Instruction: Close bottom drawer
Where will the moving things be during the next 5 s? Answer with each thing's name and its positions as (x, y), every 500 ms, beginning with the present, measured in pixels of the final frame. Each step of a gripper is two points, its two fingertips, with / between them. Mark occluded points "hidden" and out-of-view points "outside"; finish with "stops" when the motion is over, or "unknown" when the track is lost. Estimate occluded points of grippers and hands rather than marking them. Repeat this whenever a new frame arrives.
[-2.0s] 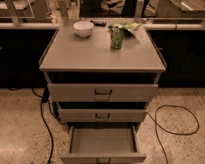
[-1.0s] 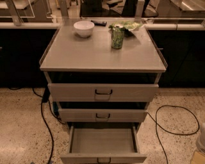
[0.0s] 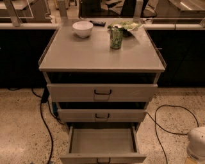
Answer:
robot gripper with yellow fingers: outside outside outside outside (179, 153)/(176, 163) (173, 154)/(171, 163) (167, 153)/(165, 163) (166, 151)/(163, 163) (164, 153)/(162, 163) (163, 154)/(160, 163) (158, 157)/(156, 163)

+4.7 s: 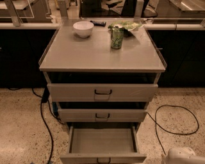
grey drawer with black handle: (103, 143) (103, 143) (103, 143) (103, 143) (103, 143) (103, 143) (103, 143) (103, 142) (103, 138) (103, 133) (103, 130)
robot gripper with yellow fingers: (162, 155)/(160, 163) (156, 158)/(155, 163) (151, 160)/(149, 163) (148, 161)/(147, 163) (145, 162)/(143, 163) (139, 162)/(138, 163) (134, 162)/(134, 163) (134, 158)/(135, 163) (133, 152)/(135, 163) (131, 146)/(135, 163) (129, 143)/(132, 163)

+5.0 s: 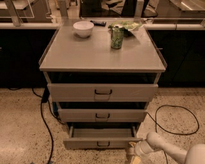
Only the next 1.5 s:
grey drawer with black handle: (103, 130) (103, 126) (103, 122) (102, 120)
robot gripper with yellow fingers: (129, 143)/(132, 163) (129, 139)/(128, 160) (129, 135)/(124, 157) (129, 133)/(121, 154)

